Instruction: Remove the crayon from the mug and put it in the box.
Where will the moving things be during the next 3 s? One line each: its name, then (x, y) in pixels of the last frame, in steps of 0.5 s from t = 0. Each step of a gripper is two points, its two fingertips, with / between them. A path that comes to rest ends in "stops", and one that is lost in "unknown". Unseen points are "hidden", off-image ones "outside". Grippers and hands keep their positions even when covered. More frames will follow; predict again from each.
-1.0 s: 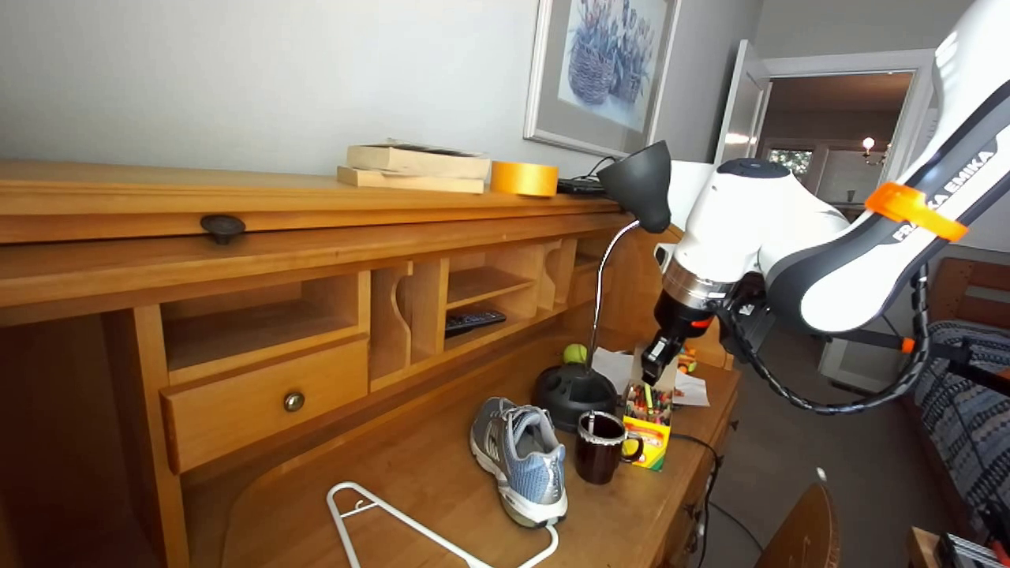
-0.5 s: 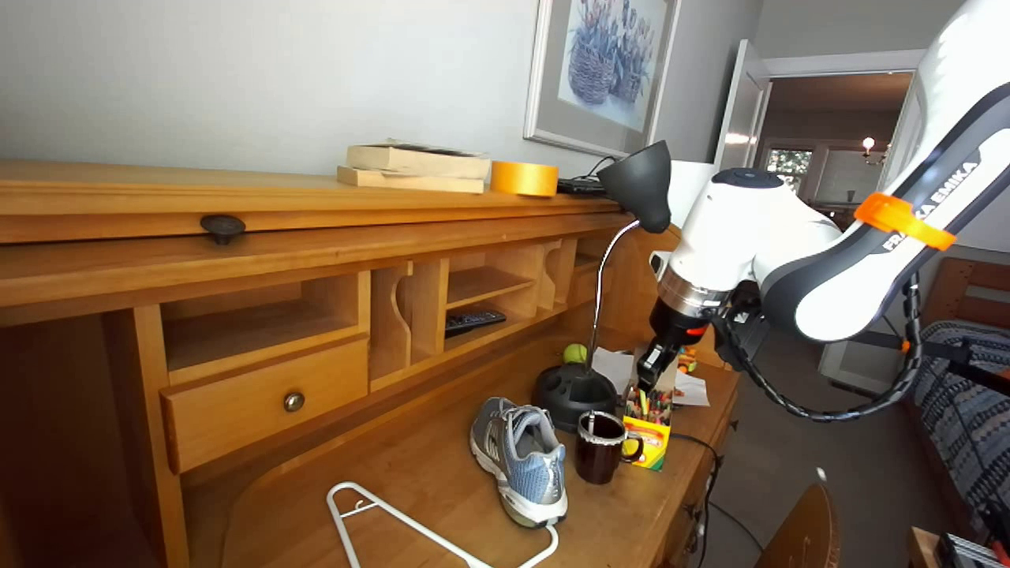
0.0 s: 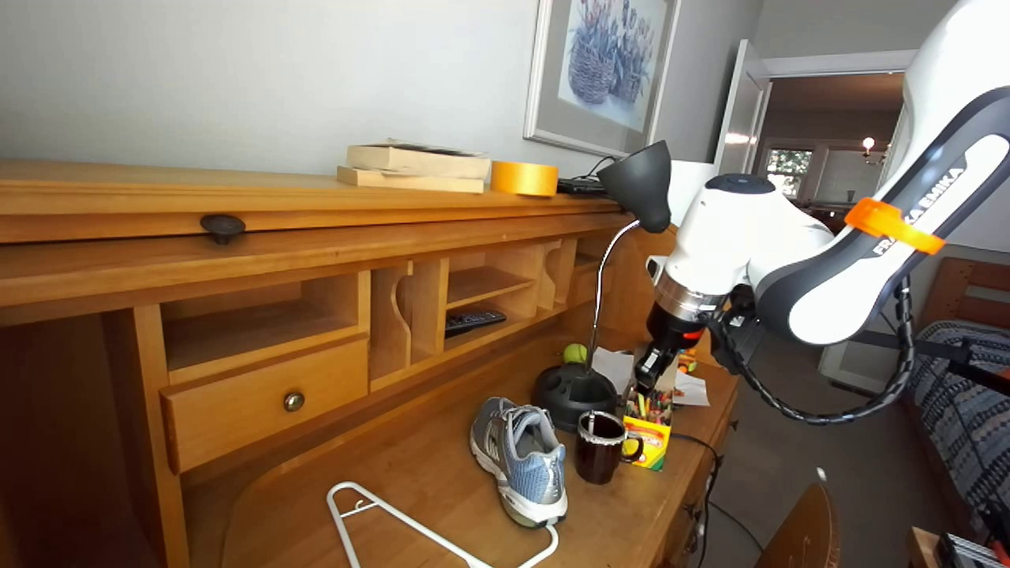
gripper: (644, 388)/(642, 391) (646, 395)/(644, 398) (649, 399)/(645, 404) (658, 389)/(641, 410) (653, 374)/(626, 398) (669, 385)/(645, 406) (726, 355)/(710, 376)

